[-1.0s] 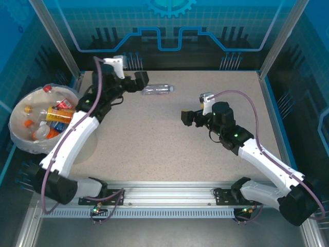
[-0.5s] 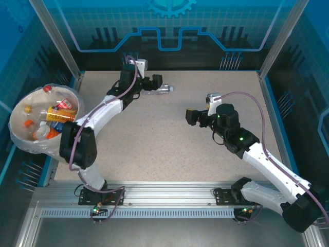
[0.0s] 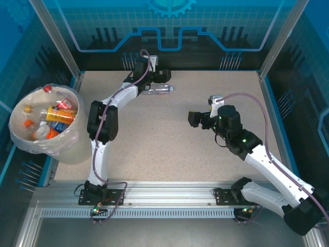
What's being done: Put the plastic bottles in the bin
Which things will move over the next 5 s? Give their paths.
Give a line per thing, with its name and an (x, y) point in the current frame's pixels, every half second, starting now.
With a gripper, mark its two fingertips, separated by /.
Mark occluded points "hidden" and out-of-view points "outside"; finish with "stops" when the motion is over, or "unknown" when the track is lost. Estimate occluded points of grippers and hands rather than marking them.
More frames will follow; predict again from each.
clear plastic bottle with white cap: (157, 90) (157, 93) (156, 97) (156, 97) (156, 97) (152, 99) (144, 88) (110, 72) (69, 70) hidden hidden
robot's left gripper: (154, 73)/(168, 73) (155, 80)/(168, 79) (149, 96)/(163, 98) (150, 98)/(161, 101) (151, 99)/(158, 101) (149, 101)/(156, 102) (144, 92)/(151, 93) (106, 76)/(116, 77) (55, 85)/(67, 82) (21, 106)/(33, 99) (14, 120)/(25, 110)
robot's right gripper: (191, 112)/(210, 109) (197, 110)/(217, 108) (198, 110)/(217, 109) (198, 111)/(217, 110) (194, 114)/(213, 111) (186, 119)/(203, 113) (173, 116)/(189, 109) (170, 112)/(186, 104) (170, 111)/(186, 103) (168, 107)/(184, 99) (165, 105)/(182, 97)

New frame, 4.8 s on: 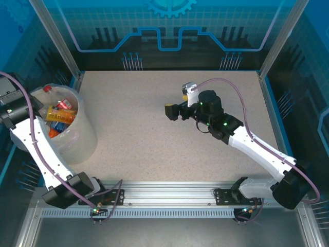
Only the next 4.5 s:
robot's left gripper: (15, 114)/(27, 105) (20, 117)/(31, 106) (16, 129)/(27, 117) (2, 109)/(15, 99) (3, 114)/(27, 100) (32, 85)/(53, 73) (102, 90)/(120, 86) (113, 111)/(130, 109) (103, 127)/(121, 125) (107, 115)/(124, 114)
robot's right gripper: (166, 106)/(183, 98) (162, 103)/(178, 95) (160, 104)/(176, 96) (160, 104)/(176, 96) (160, 103)/(176, 95) (167, 105)/(184, 98) (204, 101)/(224, 101) (222, 121)/(240, 123) (215, 116)/(232, 115) (213, 116)/(230, 114)

